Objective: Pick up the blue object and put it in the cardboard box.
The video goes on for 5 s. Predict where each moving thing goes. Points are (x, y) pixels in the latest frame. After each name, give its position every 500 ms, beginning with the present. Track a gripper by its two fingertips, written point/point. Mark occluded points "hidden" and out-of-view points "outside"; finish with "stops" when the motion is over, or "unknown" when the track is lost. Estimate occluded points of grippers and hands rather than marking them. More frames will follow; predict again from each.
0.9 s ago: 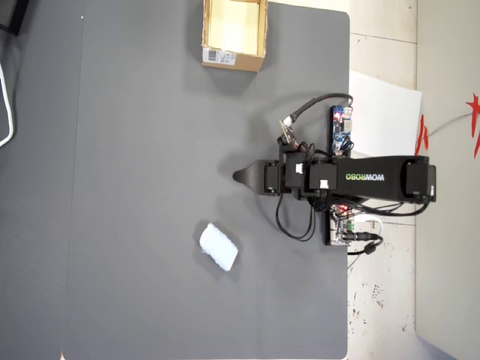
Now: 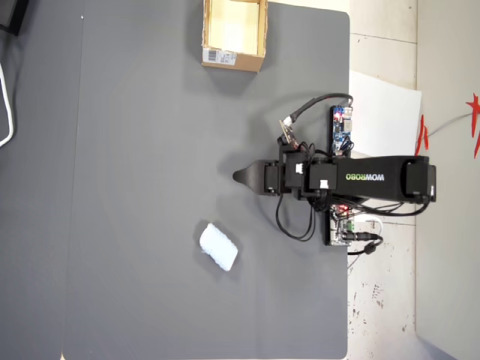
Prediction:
light blue yarn spool: (219, 247) (219, 247) (219, 247) (219, 247) (219, 247) (219, 247) (219, 247) (219, 247) (219, 247) (220, 229) (227, 138)
black robot gripper: (233, 176)/(239, 178) (233, 176)/(239, 178) (233, 176)/(239, 178) (233, 178)/(239, 179) (235, 201)/(239, 200) (240, 229)/(245, 219) (237, 242)/(249, 224) (223, 258)/(242, 234) (213, 261)/(232, 241) (213, 238)/(230, 227) (223, 133)/(235, 145)

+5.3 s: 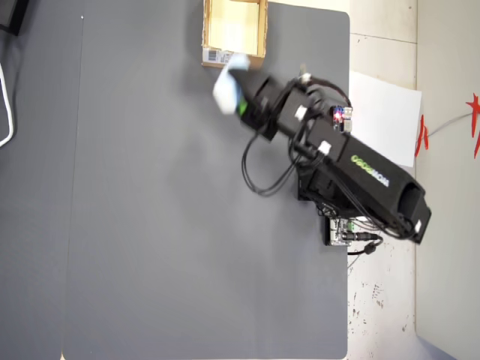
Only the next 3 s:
light blue yarn spool: (232, 83) (229, 24) (235, 26) (226, 37) stops
black robot gripper: (229, 70)/(238, 96) (232, 6)/(234, 39) (240, 5)/(240, 38) (237, 13)/(237, 49) (220, 66)/(227, 91) (226, 133)/(232, 143) (230, 173)/(235, 175)

